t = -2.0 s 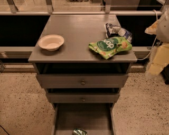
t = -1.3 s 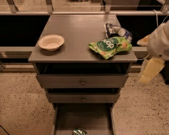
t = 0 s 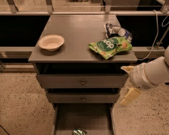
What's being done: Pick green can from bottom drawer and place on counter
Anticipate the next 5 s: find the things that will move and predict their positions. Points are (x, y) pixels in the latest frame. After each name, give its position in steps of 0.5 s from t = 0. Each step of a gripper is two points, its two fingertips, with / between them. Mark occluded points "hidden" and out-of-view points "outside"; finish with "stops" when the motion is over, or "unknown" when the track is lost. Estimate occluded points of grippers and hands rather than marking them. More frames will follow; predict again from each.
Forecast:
robot gripper: (121, 68)/(121, 105) (113, 79)/(109, 117) (110, 84)/(104, 121) (108, 86)/(102, 122) (101, 94)/(99, 129) (97, 101)/(95, 132) (97, 99)/(93, 128) (95, 100)/(93, 129) (94, 107)/(93, 131) (93, 113)/(92, 134) (91, 115)/(90, 134)

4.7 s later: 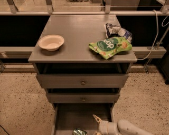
green can: (80, 133) (80, 133) (80, 133) (80, 133) (80, 133) (80, 133) (80, 132) (79, 132) (79, 132) (80, 130) (82, 125)
robot gripper: (93, 115)/(91, 134) (91, 116)/(89, 134) (89, 116)/(87, 134) (87, 117)/(85, 134) (87, 119)/(84, 134) (86, 120)/(84, 134) (84, 124)/(83, 134) (82, 127)/(81, 134) (82, 128)/(81, 134) (83, 125)/(81, 134) (85, 120)/(83, 130)

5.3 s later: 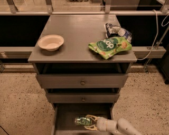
green can: (83, 121) (85, 117) (86, 115) (82, 107) (78, 92) (81, 81) (78, 74) (70, 60) (69, 45) (69, 31) (76, 20)
robot gripper: (86, 116)/(84, 127) (87, 111)/(87, 122) (87, 109)/(87, 121) (83, 99)/(84, 111) (79, 84)/(83, 97) (82, 73)/(85, 86) (78, 65)/(82, 80) (71, 51)/(74, 66) (71, 37)/(73, 52) (71, 22)/(72, 38) (79, 12)/(77, 27)

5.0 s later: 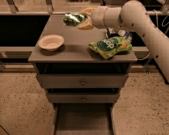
green can: (76, 20) (75, 19) (73, 16) (77, 21) (79, 24) (80, 25) (81, 27) (83, 29) (85, 30) (85, 31) (85, 32)
robot gripper: (79, 12)/(77, 27) (78, 12)/(76, 26) (77, 10)/(72, 23) (81, 16)/(75, 26) (84, 19)/(77, 28) (85, 20)/(78, 28) (86, 22)/(79, 29) (88, 24)/(80, 31) (90, 26)/(83, 32) (93, 24)/(81, 33) (95, 21)/(80, 35)

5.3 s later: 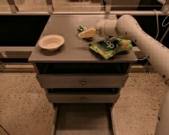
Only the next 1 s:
robot gripper: (97, 20)/(79, 36) (98, 14)/(81, 34) (98, 9)/(83, 32)

